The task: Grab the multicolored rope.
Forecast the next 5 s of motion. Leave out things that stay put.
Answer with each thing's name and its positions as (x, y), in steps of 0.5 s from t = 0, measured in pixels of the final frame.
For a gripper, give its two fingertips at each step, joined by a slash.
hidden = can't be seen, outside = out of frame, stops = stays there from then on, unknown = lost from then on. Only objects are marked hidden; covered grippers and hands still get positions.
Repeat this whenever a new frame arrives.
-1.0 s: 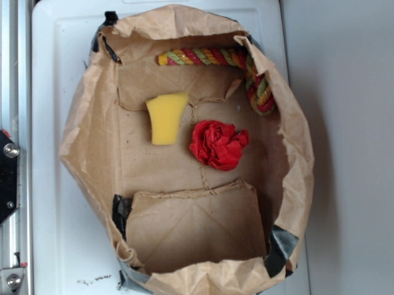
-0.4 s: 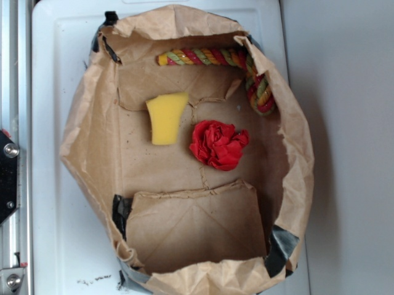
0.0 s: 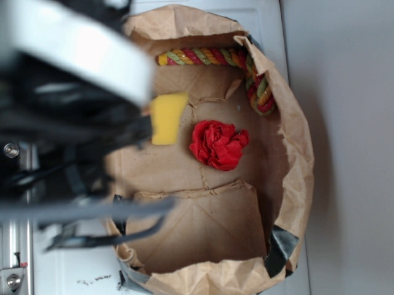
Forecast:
robot gripper: (98, 175)/(117, 92) (159, 151)/(185, 77) (166, 157)/(194, 89) (183, 121)/(208, 55) (147, 124)/(164, 60) (137, 122)/(155, 57) (138, 119)/(153, 55) (149, 120)/(159, 56) (158, 143)/(167, 79) (167, 146)/(174, 82) (196, 141)/(201, 77)

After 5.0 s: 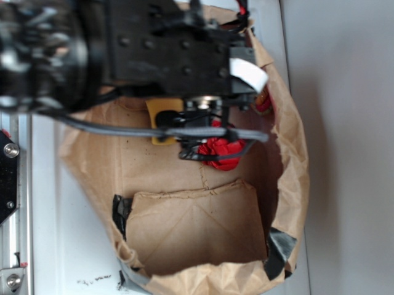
yellow sponge: (166, 117) (167, 117) (168, 117) (172, 114) (177, 115) (180, 115) stops
red crumpled paper: (220, 145) (223, 143) (233, 145) (246, 154) (252, 157) (252, 160) (239, 171) stops
brown paper bag: (190, 151) (187, 150) (187, 149) (192, 149) (194, 149) (196, 149) (198, 149) (199, 149) (201, 149) (200, 149) (190, 151)
robot gripper: (196, 141)/(201, 77) (214, 131)/(222, 63) (219, 123)/(231, 55) (229, 123)/(244, 53) (235, 121)/(250, 52) (238, 116)/(253, 53) (243, 101)/(252, 57) (245, 85)/(251, 63) (247, 80)/(252, 64) (245, 80)/(250, 64) (223, 75)/(227, 59)

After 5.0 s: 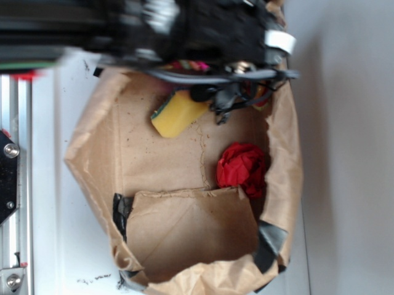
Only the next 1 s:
multicolored rope: (227, 75) (199, 92) (193, 100)
robot gripper: (223, 75)/(227, 59) (187, 84)/(191, 66) (175, 90)/(177, 70)

